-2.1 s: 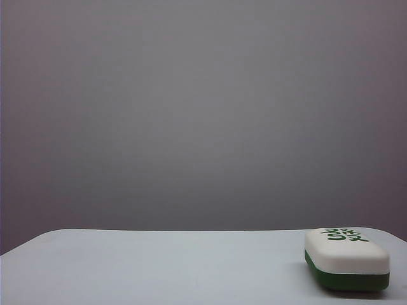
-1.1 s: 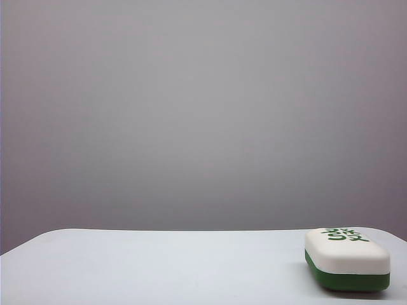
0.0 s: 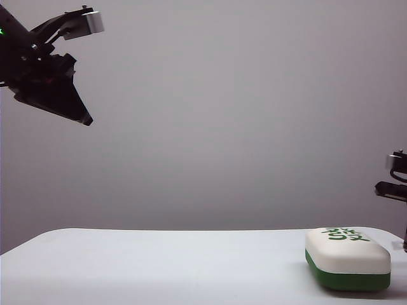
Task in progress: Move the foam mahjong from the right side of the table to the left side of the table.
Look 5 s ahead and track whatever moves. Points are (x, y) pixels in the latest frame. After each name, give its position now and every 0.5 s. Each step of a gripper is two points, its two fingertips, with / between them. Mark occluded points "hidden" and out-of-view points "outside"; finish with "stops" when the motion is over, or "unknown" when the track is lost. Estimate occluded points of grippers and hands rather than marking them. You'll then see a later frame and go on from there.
white and green foam mahjong tile: (347, 260) (346, 260) (315, 259) (273, 262) (231, 261) (224, 264) (225, 267) (225, 268) (218, 267) (179, 253) (119, 238)
robot's left gripper: (95, 126)/(95, 126) (93, 129)/(93, 129) (93, 130)/(93, 130) (91, 133)/(91, 133) (89, 136)/(89, 136) (76, 154)/(76, 154) (75, 152)/(75, 152) (75, 153)/(75, 153) (77, 152)/(77, 152) (75, 154)/(75, 154) (66, 157)/(66, 157)
robot's right gripper: (404, 248)/(406, 249) (390, 238)/(392, 239) (327, 247)/(329, 248) (301, 269)/(303, 270) (251, 254)/(253, 255) (252, 254)/(260, 257) (244, 229)/(264, 237) (231, 221)/(262, 235) (230, 249)/(240, 254) (189, 236)/(199, 243) (126, 212)/(137, 220)

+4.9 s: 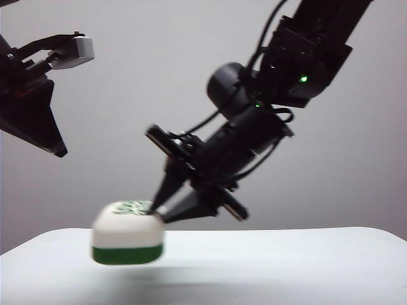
white and green foam mahjong tile: (128, 233) (92, 253) (60, 270) (57, 270) (60, 271) stops
robot's left gripper: (69, 159)/(69, 159) (51, 154)/(51, 154) (42, 144)/(42, 144) (42, 144)/(42, 144) (11, 137)/(11, 137) outside outside outside outside outside outside
robot's right gripper: (142, 215)/(153, 224) (80, 213)/(91, 222) (66, 248)/(81, 260) (60, 221)/(105, 260) (172, 192)/(213, 205) (254, 119)/(292, 131) (393, 5)/outside outside outside outside outside

